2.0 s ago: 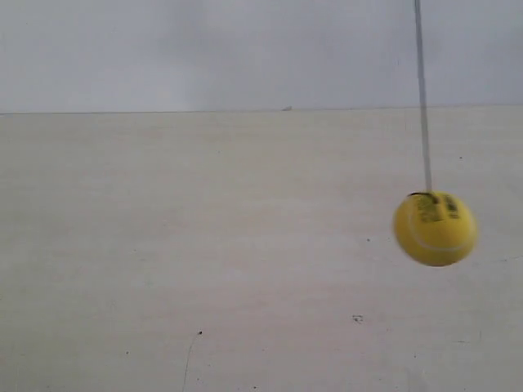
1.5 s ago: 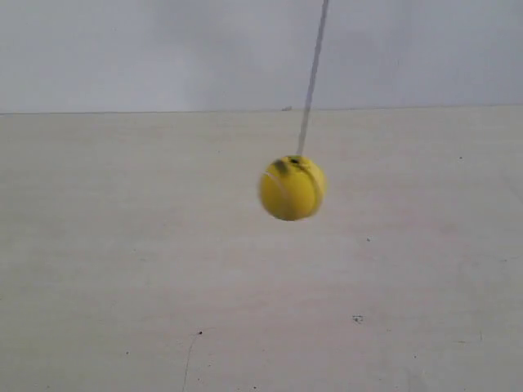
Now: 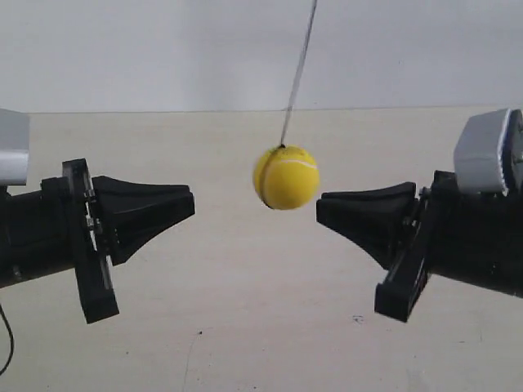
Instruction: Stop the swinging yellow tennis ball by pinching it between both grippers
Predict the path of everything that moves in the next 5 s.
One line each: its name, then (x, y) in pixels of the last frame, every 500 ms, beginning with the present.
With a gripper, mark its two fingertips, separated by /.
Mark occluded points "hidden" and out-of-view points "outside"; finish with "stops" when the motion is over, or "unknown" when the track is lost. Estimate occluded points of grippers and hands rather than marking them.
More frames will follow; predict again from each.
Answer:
yellow tennis ball: (286, 177) (276, 177) (266, 177) (285, 169) (342, 168) (348, 169) (315, 168) (320, 246) (293, 243) (305, 255) (308, 244)
robot's left gripper: (197, 193)/(199, 196) (197, 202)/(199, 206) (200, 193)/(202, 196) (201, 191)/(202, 194) (216, 187)/(218, 191) (214, 196)/(216, 200) (216, 204)/(218, 207) (222, 214)/(224, 218) (245, 232)/(247, 237) (237, 217)/(239, 222) (237, 218)/(239, 222)
robot's right gripper: (310, 211)/(310, 211) (328, 179)/(328, 179) (286, 187)/(286, 187) (288, 184)/(288, 184) (297, 180)/(297, 180) (314, 198)/(314, 198) (323, 205)/(323, 205) (298, 206)/(298, 206) (285, 217)/(285, 217) (296, 233)/(296, 233) (330, 205)/(330, 205)

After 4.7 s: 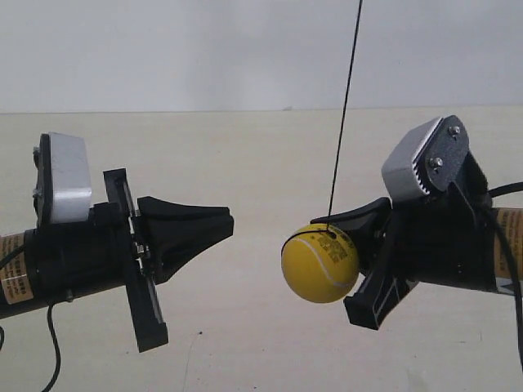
yellow tennis ball: (320, 264) (300, 231) (325, 190) (323, 189) (315, 198) (306, 207) (306, 209) (306, 209) (307, 214) (317, 220) (340, 231)
robot's left gripper: (237, 217)/(239, 222) (237, 218)/(239, 222) (257, 206)/(259, 210) (260, 213)/(261, 217) (279, 225)/(280, 230) (284, 218)/(286, 223) (286, 222)/(288, 227) (286, 223)/(288, 228) (284, 228)/(286, 233) (276, 249)/(277, 253) (271, 251)/(273, 256)
robot's right gripper: (307, 234)/(307, 234) (327, 211)/(327, 211) (334, 217)/(334, 217) (332, 209)/(332, 209) (322, 209)/(322, 209) (326, 212)/(326, 212) (326, 212)/(326, 212) (326, 212)/(326, 212) (325, 213)/(325, 213) (327, 214)/(327, 214) (369, 209)/(369, 209)

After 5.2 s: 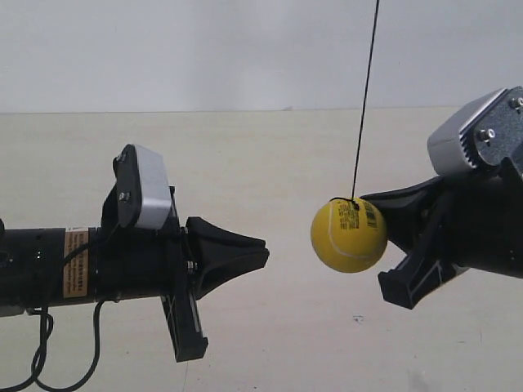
yellow tennis ball: (349, 235) (301, 211) (306, 194) (299, 244) (307, 268) (313, 259) (312, 255) (309, 253) (308, 244) (306, 233) (309, 238)
robot's left gripper: (271, 251)/(273, 255) (272, 226)/(274, 230) (278, 181)/(281, 185) (277, 209)/(279, 213) (274, 247)/(276, 251) (269, 259)/(271, 264) (258, 255)/(259, 260) (260, 251)/(262, 255) (277, 270)/(279, 275) (297, 261)/(299, 266) (286, 243)/(288, 248)
robot's right gripper: (357, 209)/(357, 209) (334, 218)/(334, 218) (320, 224)/(320, 224) (319, 224)/(319, 224) (319, 228)/(319, 228) (334, 227)/(334, 227) (328, 229)/(328, 229) (342, 229)/(342, 229) (327, 243)/(327, 243) (326, 243)/(326, 243) (334, 240)/(334, 240)

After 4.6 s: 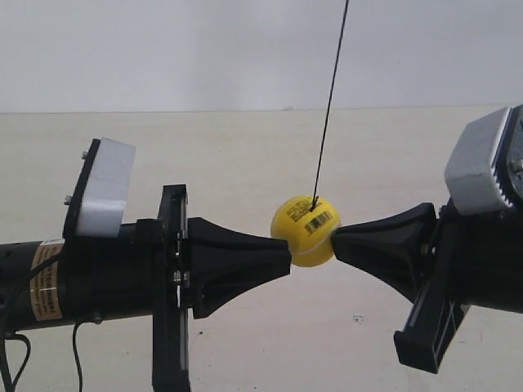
yellow tennis ball: (306, 231) (310, 239) (312, 245) (311, 250) (316, 251) (336, 261) (345, 253) (351, 239) (365, 232) (379, 224) (357, 236)
robot's left gripper: (296, 254)/(298, 260) (286, 243)/(288, 248) (286, 243)/(287, 248) (286, 243)/(287, 248) (286, 245)/(288, 250) (285, 220)/(286, 225) (207, 128)/(209, 133) outside outside outside outside
robot's right gripper: (327, 243)/(327, 243) (334, 240)/(334, 240) (338, 238)/(338, 238) (338, 238)/(338, 238) (336, 239)/(336, 239) (375, 171)/(375, 171) (476, 80)/(476, 80) outside outside outside outside

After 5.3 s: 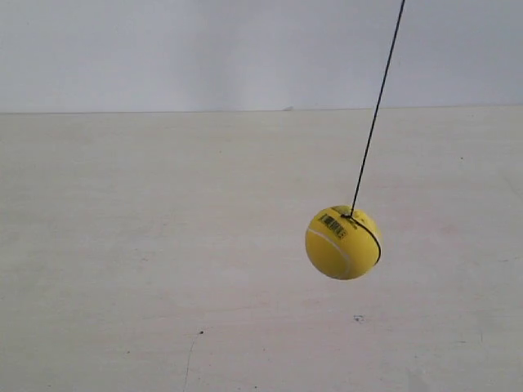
yellow tennis ball: (343, 243) (346, 251) (337, 264) (332, 261) (340, 264) (349, 266) (343, 272) (347, 270) (348, 285) (338, 284) (347, 284)

